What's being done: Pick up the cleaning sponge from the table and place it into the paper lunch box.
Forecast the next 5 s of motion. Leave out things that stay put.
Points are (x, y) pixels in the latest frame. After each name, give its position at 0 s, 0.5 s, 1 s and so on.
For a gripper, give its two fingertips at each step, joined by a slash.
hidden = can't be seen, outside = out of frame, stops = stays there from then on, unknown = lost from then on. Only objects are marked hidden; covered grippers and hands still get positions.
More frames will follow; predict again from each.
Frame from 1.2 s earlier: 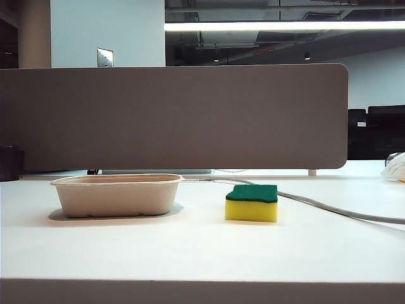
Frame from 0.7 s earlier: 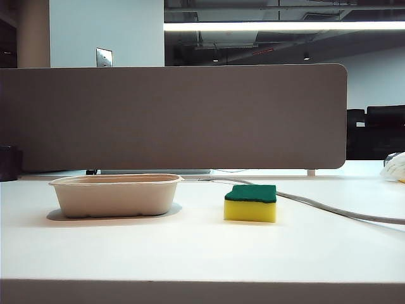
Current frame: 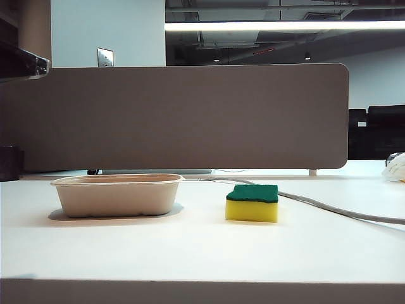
yellow and green cleaning sponge: (251, 203) (251, 203) (251, 203) (251, 203) (251, 203) (230, 171) (165, 119) (125, 156) (125, 181) stops
robot's left gripper: (39, 65)/(39, 65) (39, 65)/(39, 65) (39, 65)/(39, 65) (39, 65)/(39, 65) (39, 65)/(39, 65) (39, 65)/(39, 65) (6, 84)/(6, 84) outside outside outside outside
robot's right gripper: outside (297, 4)/(309, 22) (211, 127)/(256, 158) (221, 171)/(271, 191) (215, 190)/(266, 206) (228, 206)/(231, 207) (143, 116)/(145, 117) (106, 130)/(134, 147) (185, 45)/(186, 45) outside outside

